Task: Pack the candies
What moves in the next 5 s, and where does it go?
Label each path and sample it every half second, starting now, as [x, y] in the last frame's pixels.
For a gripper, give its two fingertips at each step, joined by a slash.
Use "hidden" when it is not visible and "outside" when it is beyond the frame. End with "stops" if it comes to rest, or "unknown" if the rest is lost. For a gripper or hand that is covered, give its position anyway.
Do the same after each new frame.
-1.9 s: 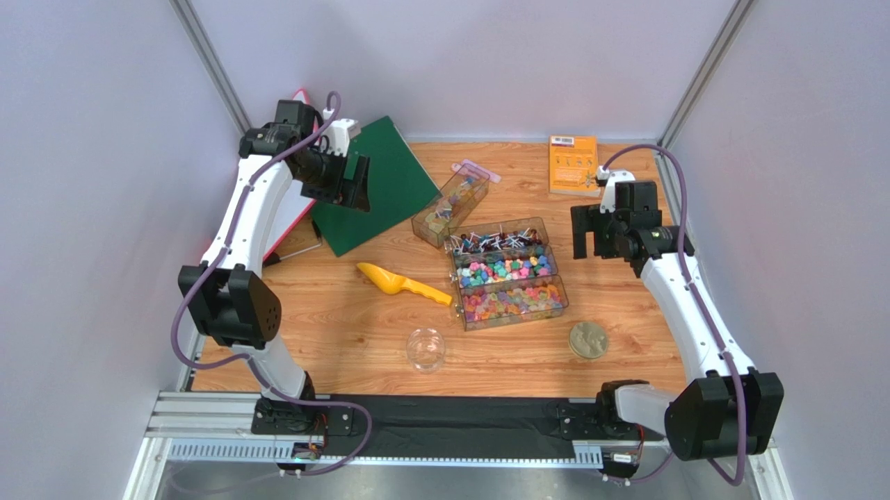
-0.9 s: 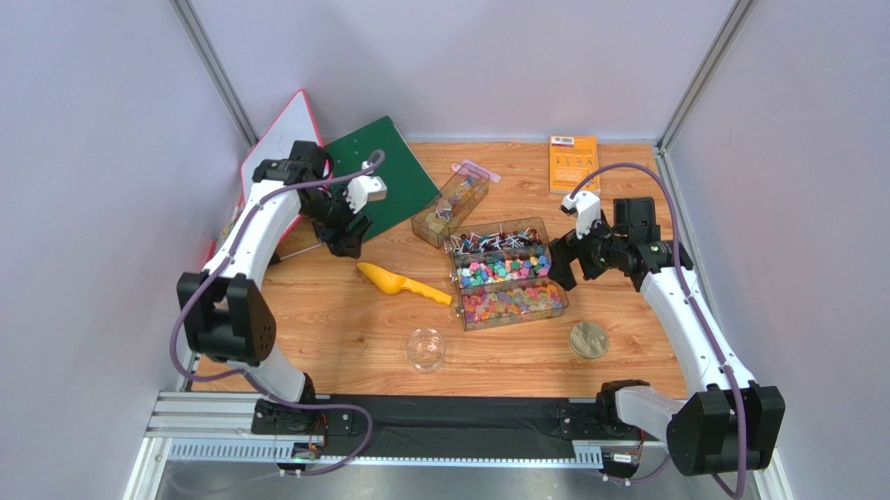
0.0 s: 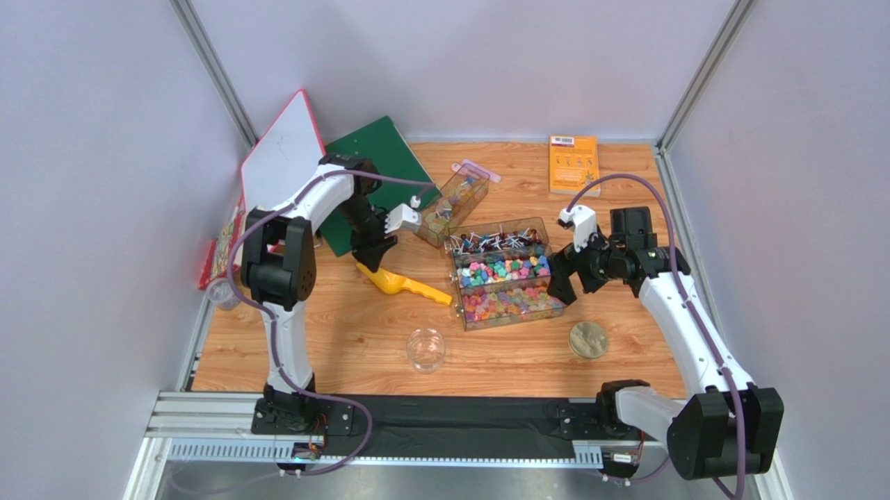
yellow plastic scoop: [400, 283] [404, 281] [400, 268] [408, 238] [434, 222] [444, 214] [445, 217] [449, 218] stops
robot's left gripper: [378, 259]/[377, 272] [378, 286]/[377, 288] [368, 273]/[368, 273] [373, 257]/[373, 257] [403, 238]/[403, 238] [408, 234]/[408, 234] [416, 236]/[416, 236] stops
robot's right gripper: [549, 291]/[576, 270] [549, 294]/[576, 272] [548, 284]/[574, 263] [518, 214]/[533, 184] [478, 225]/[481, 194] [473, 227]/[474, 196] [464, 226]/[465, 202] [465, 221]/[465, 204] [467, 223]/[467, 212] stops

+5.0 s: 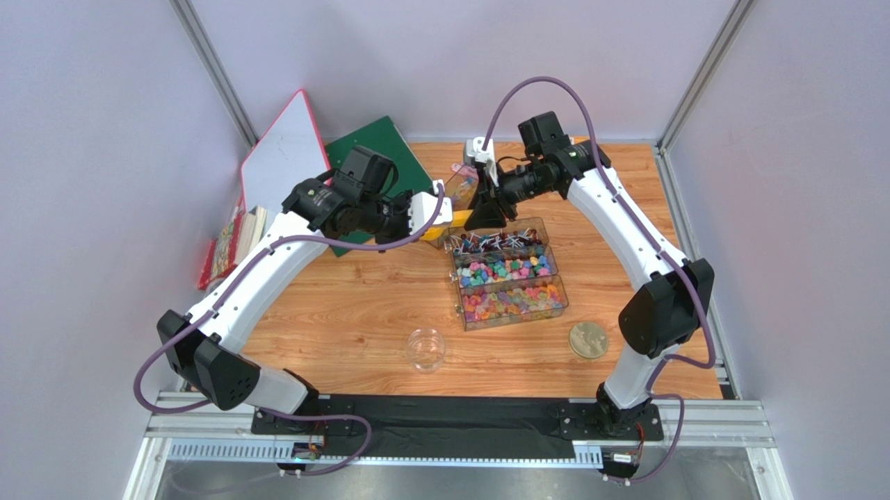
yellow plastic scoop: [453, 221] [456, 221] [511, 222] [547, 256] [559, 276] [557, 291] [553, 295] [549, 295] [537, 297] [523, 301] [511, 304]
robot's left gripper: [419, 239]/[419, 239] [418, 219]/[421, 238] [398, 192]/[413, 229] [427, 275]/[427, 275] [445, 289]/[445, 289] [454, 286]/[454, 286] [447, 298]/[447, 298] [419, 264]/[433, 292] [386, 263]/[405, 298] [363, 285]/[381, 321] [361, 283]/[378, 318]
robot's right gripper: [466, 226]/[465, 217] [467, 225]/[468, 217] [543, 227]/[544, 218] [586, 252]/[583, 242] [595, 262]/[589, 254] [582, 273]/[576, 265] [587, 283]/[584, 274] [584, 291]/[582, 282] [565, 295]/[563, 286] [546, 303]/[545, 294] [534, 311]/[534, 302]

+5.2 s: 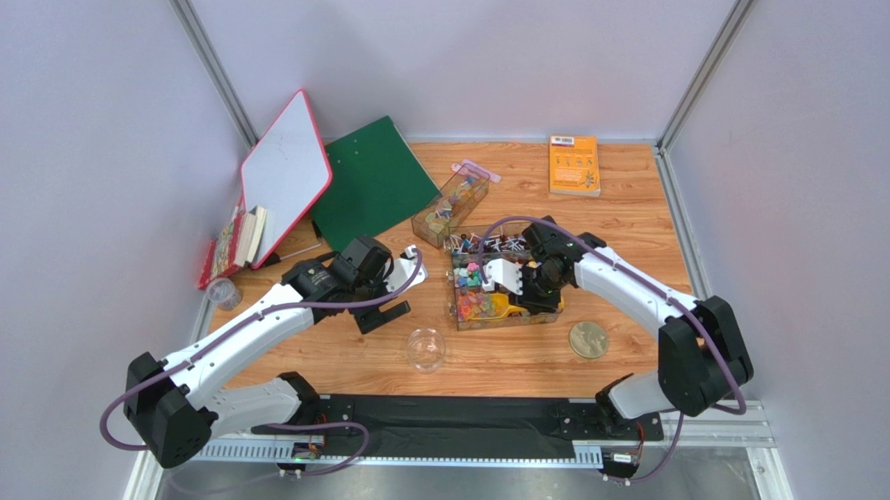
yellow plastic scoop: [506, 304] [504, 305] [496, 309] [494, 310] [492, 309] [488, 298] [491, 289] [483, 296] [477, 335] [471, 346] [470, 337]
robot's left gripper: [361, 282]/[378, 318] [364, 279]/[380, 314] [364, 278]/[380, 314] [366, 277]/[382, 313] [368, 271]/[384, 307] [370, 264]/[385, 300] [355, 253]/[372, 289] [339, 264]/[361, 299] [326, 278]/[351, 308] stops
robot's right gripper: [532, 311]/[532, 302] [529, 312]/[529, 303] [522, 319]/[521, 307] [519, 316]/[519, 309] [516, 318]/[517, 311] [518, 309]/[520, 302] [518, 302]/[521, 294] [519, 304]/[520, 295] [515, 340]/[513, 332] [511, 343]/[508, 335] [507, 331]/[505, 323]

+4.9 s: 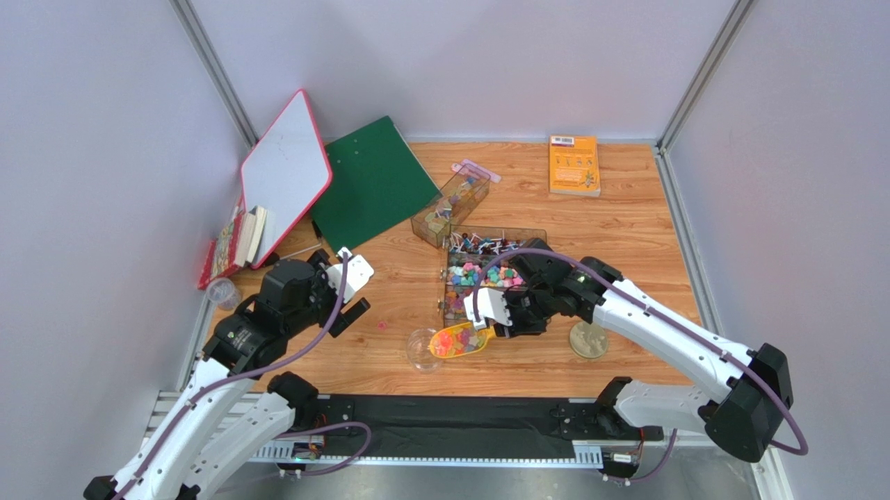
yellow plastic scoop: [470, 337] [471, 335] [471, 333] [469, 333] [473, 333] [474, 332] [475, 329] [525, 274] [539, 260] [544, 263] [540, 268]
robot's left gripper: [329, 275]/[355, 306] [331, 277]/[357, 308] [332, 279]/[358, 310] [331, 280]/[357, 311] [332, 280]/[358, 311] [335, 283]/[361, 314] [339, 280]/[364, 311] [363, 259]/[385, 289] [370, 256]/[391, 285] stops
robot's right gripper: [507, 334]/[505, 326] [509, 329]/[506, 321] [508, 326]/[506, 317] [505, 323]/[502, 315] [509, 322]/[506, 314] [508, 320]/[505, 312] [511, 316]/[508, 307] [558, 276]/[558, 267] [569, 261]/[569, 253] [577, 260]/[576, 253] [563, 263]/[562, 256]

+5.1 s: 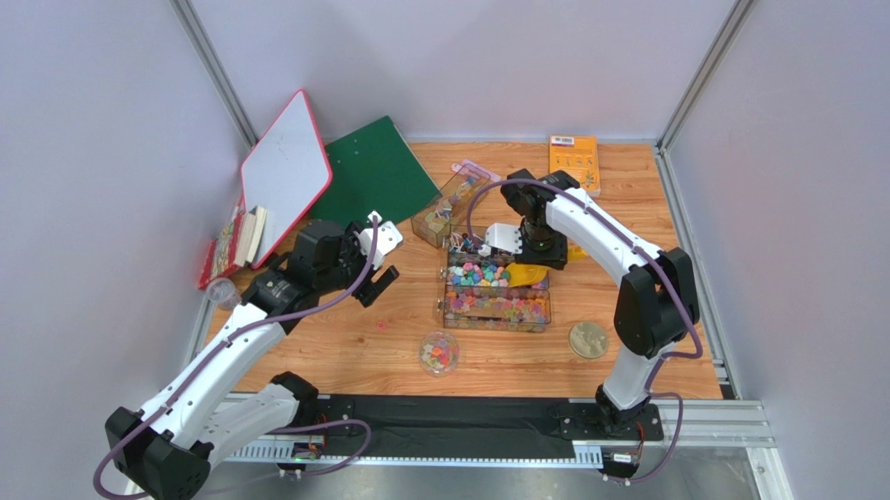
yellow plastic scoop: [538, 269] [526, 271] [512, 273] [507, 271] [505, 276] [496, 292] [491, 322] [484, 329] [476, 332] [482, 323] [529, 258]
robot's left gripper: [368, 253]/[390, 282] [368, 254]/[390, 283] [366, 254]/[388, 282] [367, 244]/[387, 273] [367, 233]/[388, 263] [360, 226]/[383, 257] [357, 237]/[382, 268] [347, 248]/[374, 279] [345, 251]/[372, 282] [345, 250]/[373, 281] [361, 241]/[386, 273]
robot's right gripper: [561, 265]/[561, 258] [546, 272]/[546, 265] [533, 278]/[534, 271] [535, 276]/[535, 269] [538, 285]/[539, 278] [533, 298]/[533, 289] [529, 322]/[527, 314] [523, 322]/[520, 313] [515, 317]/[512, 309] [516, 316]/[513, 308] [569, 252]/[569, 244]

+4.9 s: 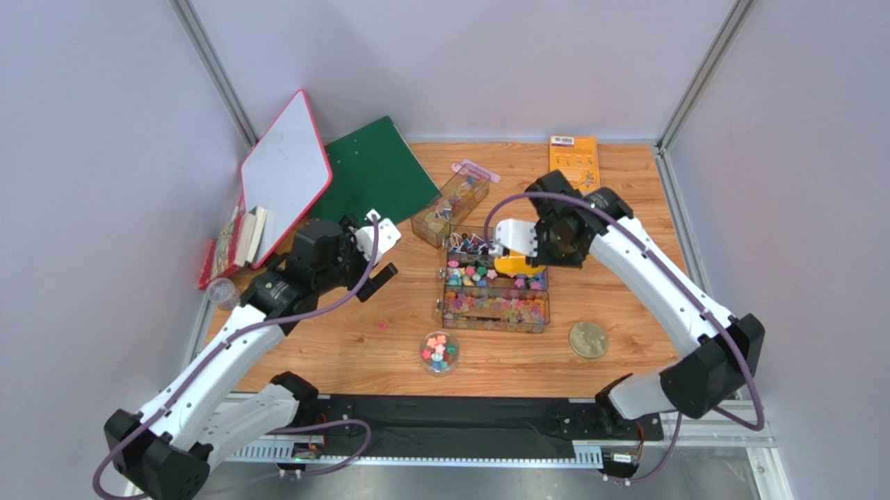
yellow plastic scoop: [528, 261] [535, 230] [533, 235] [527, 241] [517, 245] [507, 246] [503, 243] [502, 245] [495, 278] [477, 320] [465, 332]
robot's left gripper: [358, 242]/[383, 274] [372, 231]/[396, 262] [372, 229]/[396, 260] [370, 228]/[394, 259] [371, 230]/[396, 261] [372, 231]/[396, 261] [371, 229]/[393, 261] [369, 228]/[391, 259] [358, 218]/[384, 251] [345, 231]/[372, 264] [338, 234]/[368, 266]
robot's right gripper: [566, 261]/[566, 253] [570, 224]/[569, 216] [563, 225]/[562, 218] [552, 236]/[551, 229] [541, 245]/[542, 239] [527, 251]/[528, 245] [532, 250]/[533, 244] [534, 252]/[535, 245] [534, 274]/[533, 266] [520, 304]/[517, 296] [510, 308]/[506, 300]

